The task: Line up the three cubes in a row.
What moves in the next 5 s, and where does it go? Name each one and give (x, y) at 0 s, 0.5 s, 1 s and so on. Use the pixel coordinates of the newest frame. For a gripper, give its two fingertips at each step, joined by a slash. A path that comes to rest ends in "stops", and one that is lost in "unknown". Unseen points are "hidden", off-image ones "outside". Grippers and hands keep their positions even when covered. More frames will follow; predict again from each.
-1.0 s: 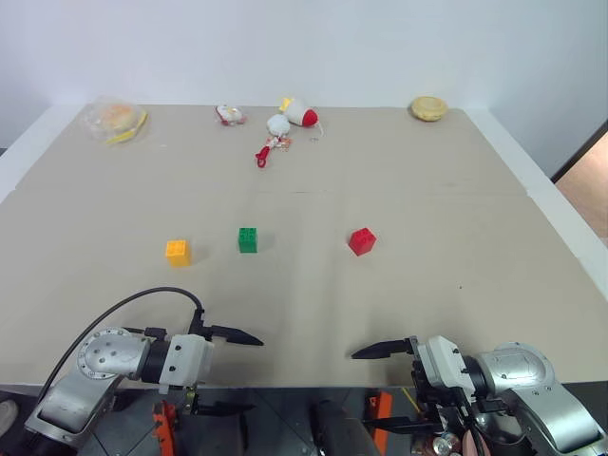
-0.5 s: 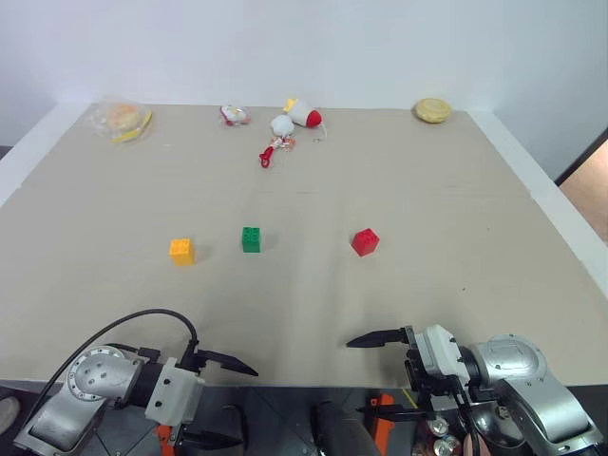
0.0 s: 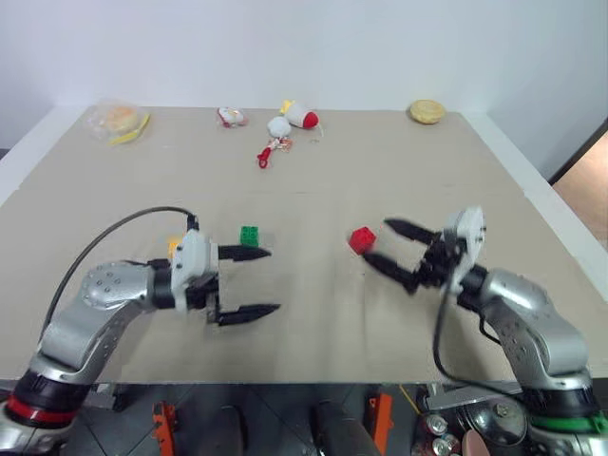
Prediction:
red cube block: (363, 241) (363, 240) (366, 238) (366, 250) (359, 313) stops
green cube block: (250, 238) hidden hidden (250, 238) (250, 238) (250, 238) (250, 238) (250, 238) (250, 238) (254, 238) (287, 295)
left gripper: (272, 253)/(281, 306) (286, 233)/(305, 278) (297, 217)/(323, 256) (291, 242)/(308, 287) (285, 283)/(287, 334) (279, 263)/(291, 307) (253, 220)/(288, 240) (226, 219)/(272, 219) (231, 233)/(274, 233) (242, 232)/(268, 231) (304, 289)/(308, 310)
right gripper: (384, 220)/(361, 254) (376, 225)/(351, 245) (369, 230)/(348, 235) (354, 241)/(343, 254) (339, 307)/(341, 329) (338, 281)/(341, 314) (335, 232)/(332, 277) (332, 210)/(319, 250) (331, 206)/(316, 245) (333, 205)/(317, 245) (348, 260)/(348, 310)

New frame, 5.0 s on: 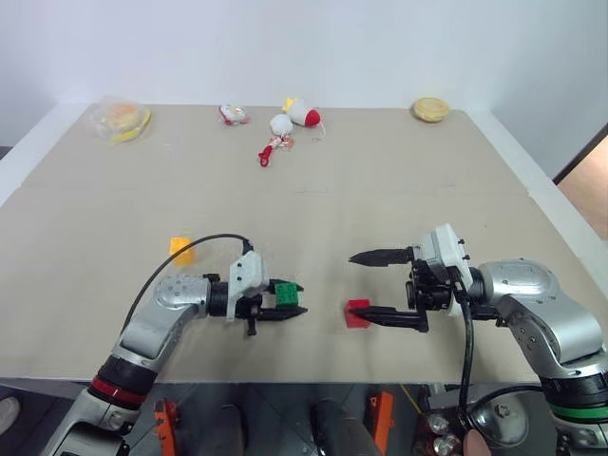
green cube block: (287, 295) (291, 305) (295, 315) stops
yellow cube block: (181, 250) (181, 250) (181, 250) (183, 249) (186, 248) (186, 248) (215, 248) (246, 307) (245, 323) (242, 320) (240, 318)
left gripper: (304, 289)/(308, 310) (303, 275)/(310, 305) (302, 261)/(313, 300) (257, 236)/(282, 263) (160, 229)/(207, 226) (163, 242)/(204, 241) (206, 242)/(232, 244) (254, 300)/(261, 321) (260, 317)/(258, 340) (256, 314)/(254, 336) (256, 306)/(253, 338)
right gripper: (348, 260)/(348, 310) (350, 257)/(349, 308) (352, 254)/(351, 307) (338, 228)/(335, 278) (303, 194)/(297, 238) (298, 198)/(294, 244) (305, 207)/(302, 256) (326, 254)/(329, 307) (337, 262)/(339, 315) stops

